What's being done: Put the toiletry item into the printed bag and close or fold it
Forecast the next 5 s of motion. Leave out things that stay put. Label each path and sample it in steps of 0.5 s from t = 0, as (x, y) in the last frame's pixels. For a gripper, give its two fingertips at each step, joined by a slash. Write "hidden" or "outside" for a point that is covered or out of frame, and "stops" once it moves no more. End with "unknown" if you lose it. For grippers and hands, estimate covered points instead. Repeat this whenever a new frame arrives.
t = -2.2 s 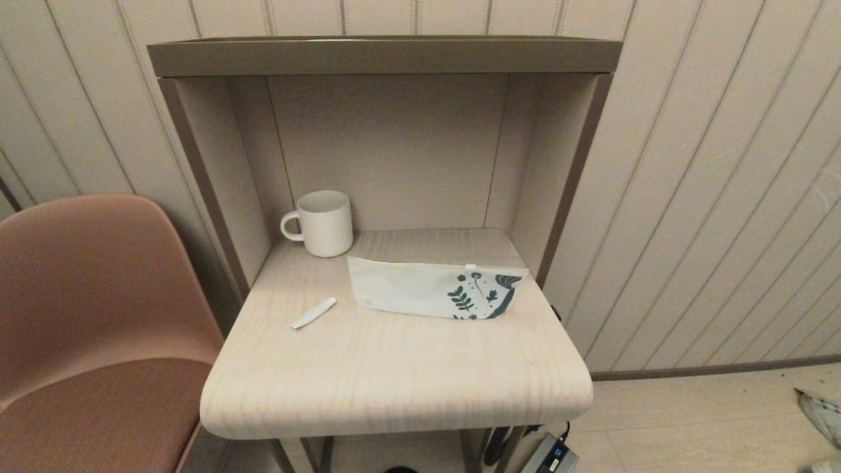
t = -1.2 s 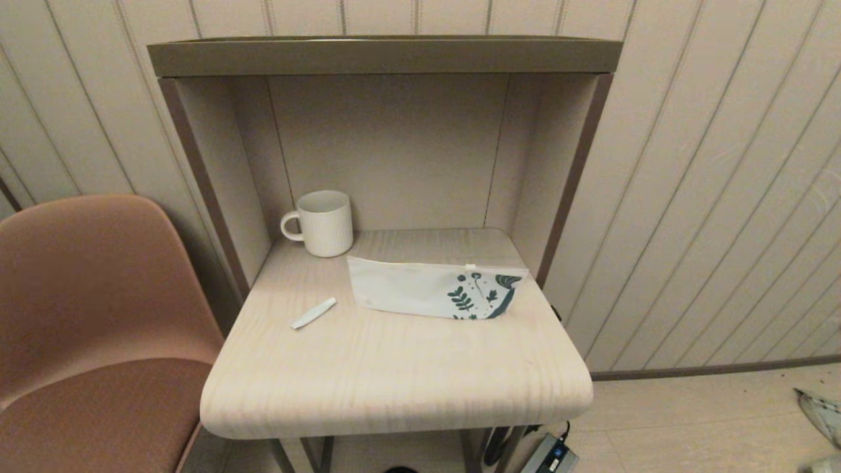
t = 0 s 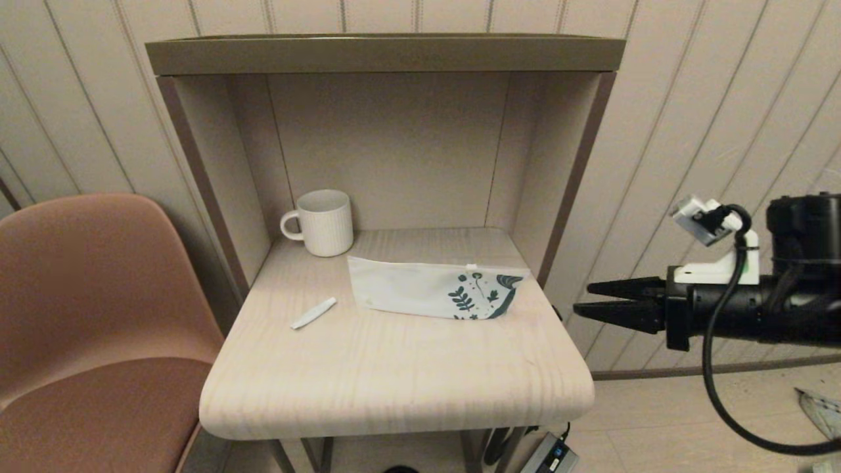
robot's right gripper: (574, 310)/(588, 291) (512, 319)/(527, 287) (490, 301)/(508, 269) (477, 305)/(495, 272) (469, 308)/(487, 272) (464, 310)/(483, 273) (464, 310)/(482, 274) (464, 312)/(482, 275) (464, 313)/(482, 275) (463, 316)/(481, 278) (469, 304)/(477, 286)

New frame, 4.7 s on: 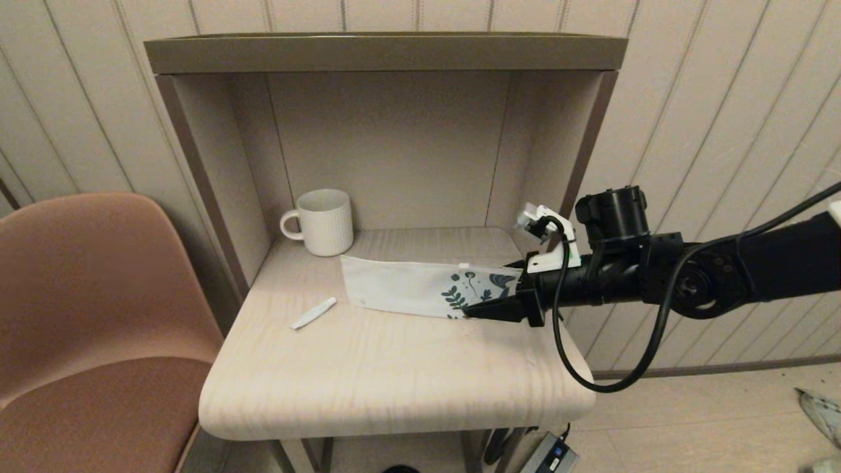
white zip bag with leaf print: (430, 288) (432, 282) (435, 276) (469, 259) (484, 270) (456, 270) (443, 301) (434, 316) (419, 323) (413, 325) (401, 314)
robot's left gripper: outside outside outside outside outside outside outside outside (68, 201)/(69, 202) (335, 158)/(335, 159) (376, 205)/(373, 219)
robot's right gripper: (465, 313)/(480, 280) (473, 295)/(474, 294) (474, 295)/(475, 294) (519, 279)/(519, 277) (562, 315)/(561, 311) (510, 297)/(510, 295) (497, 319)/(497, 317) (491, 323)/(491, 320) (478, 330)/(479, 327) (474, 337)/(474, 334) (462, 322)/(462, 319)

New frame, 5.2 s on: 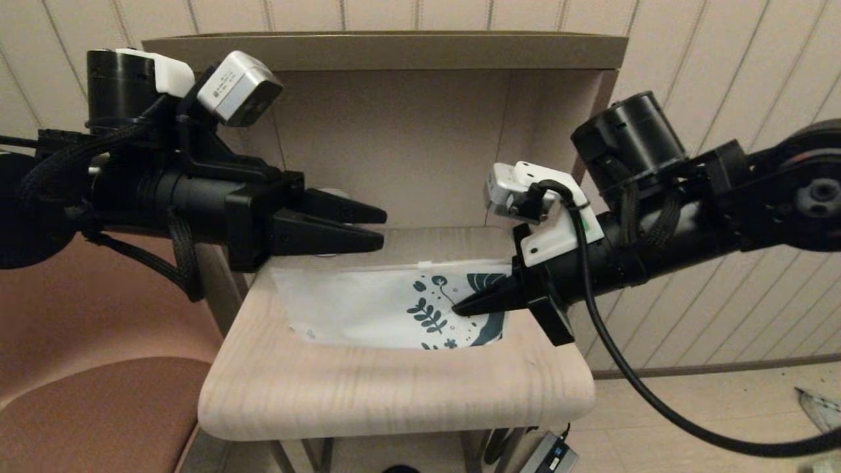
white zip bag with leaf print: (394, 306) (387, 302) (385, 302) (384, 300) (381, 298) (369, 291) (366, 287) (364, 284) (362, 285) (361, 289) (360, 293)
robot's left gripper: (386, 213)/(383, 235) (409, 218)/(410, 250) (413, 225)/(412, 279) (396, 214)/(398, 268) (377, 213)/(381, 268) (389, 209)/(387, 262) (394, 225)/(388, 276) (395, 224)/(389, 275) (396, 229)/(391, 269) (394, 250)/(394, 251) (395, 252)/(395, 253)
robot's right gripper: (455, 313)/(455, 310) (445, 311)/(445, 308) (444, 311)/(444, 309) (446, 308)/(446, 305) (442, 307)/(442, 305) (431, 301)/(431, 298) (427, 297)/(427, 295) stops

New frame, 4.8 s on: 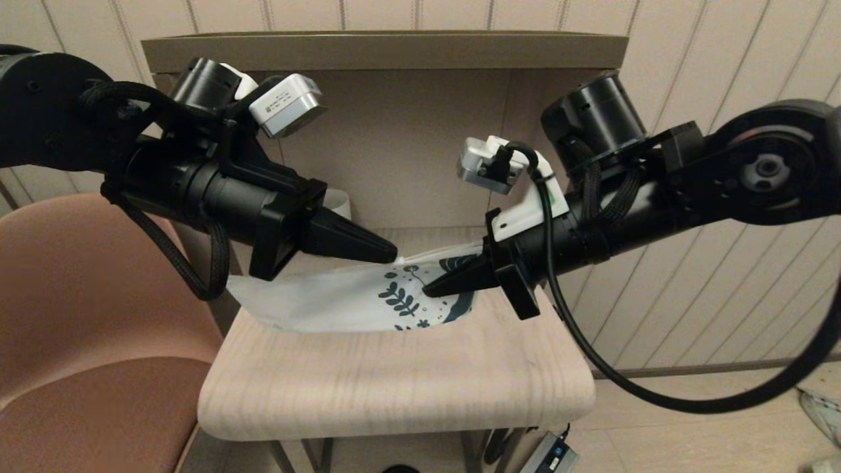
white zip bag with leaf print: (360, 294) (360, 290) (361, 281) (361, 280) (360, 280) (359, 284) (358, 289) (362, 283) (366, 278) stops
robot's left gripper: (395, 252)/(395, 253) (397, 246)/(396, 257) (400, 232)/(396, 267) (405, 225)/(401, 268) (403, 230)/(398, 278) (402, 241)/(400, 261) (400, 251)/(400, 252) (402, 242)/(402, 243) (405, 230)/(405, 231) (404, 218)/(404, 236) (403, 222)/(403, 253)

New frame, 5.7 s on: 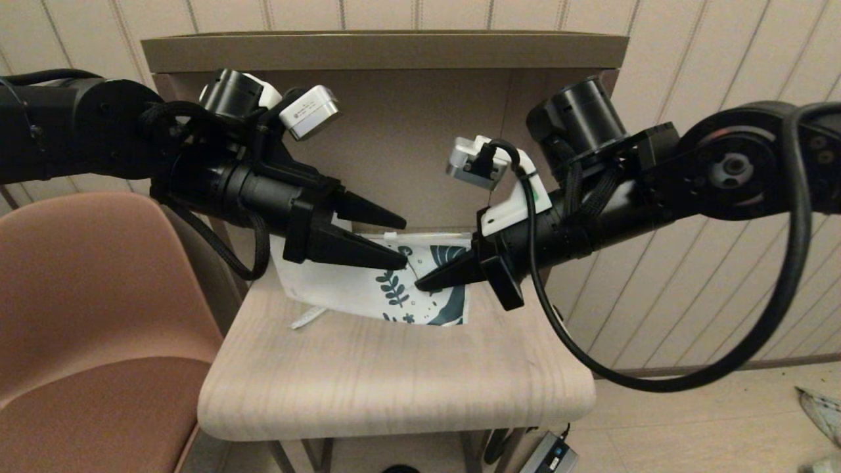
white zip bag with leaf print: (372, 273) (373, 272) (380, 272) (387, 272) (396, 273) (400, 273) stops
robot's left gripper: (404, 222)/(405, 259) (405, 236)/(405, 238) (404, 242)/(404, 243) (396, 237)/(396, 239) (379, 238)/(379, 239) (366, 240)/(366, 242) (343, 236)/(343, 238) (331, 238)/(331, 239) (325, 248)/(325, 249) (321, 249)/(321, 250) (312, 246)/(312, 247)
robot's right gripper: (418, 287)/(418, 285) (418, 287)/(419, 285) (420, 282)/(421, 280) (430, 285)/(430, 282) (438, 277)/(438, 275) (445, 279)/(445, 276) (447, 279)/(447, 277) (449, 278)/(449, 276) (449, 279)/(450, 277) (455, 272)/(456, 270) (457, 273)/(458, 271)

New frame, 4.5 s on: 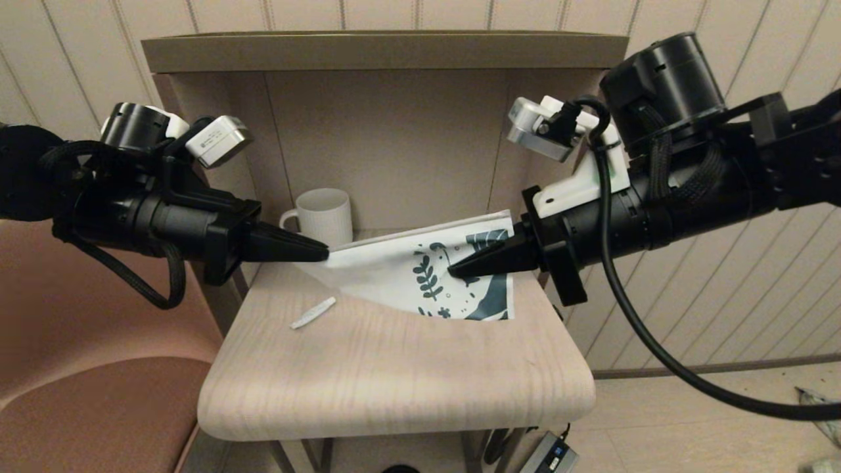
white zip bag with leaf print: (403, 271) (402, 271) (399, 271) (385, 274) (386, 282) (383, 274) (387, 273) (391, 276) (393, 275) (393, 278) (403, 282)
robot's left gripper: (322, 249)/(322, 251) (313, 246)/(313, 247) (312, 246)/(312, 247) (321, 243)/(321, 244) (315, 230)/(315, 231) (312, 221)/(311, 223) (323, 240)/(323, 241) (322, 239)/(322, 240) (323, 247)/(323, 248) (325, 248)/(324, 249) (333, 236)/(326, 257)
robot's right gripper: (455, 272)/(456, 270) (457, 273)/(458, 271) (451, 277)/(452, 275) (427, 281)/(427, 279) (444, 304)/(444, 302) (441, 303)/(442, 300) (438, 293)/(439, 290) (453, 299)/(453, 296) (452, 294)/(452, 291) (451, 297)/(452, 295) (453, 301)/(453, 298)

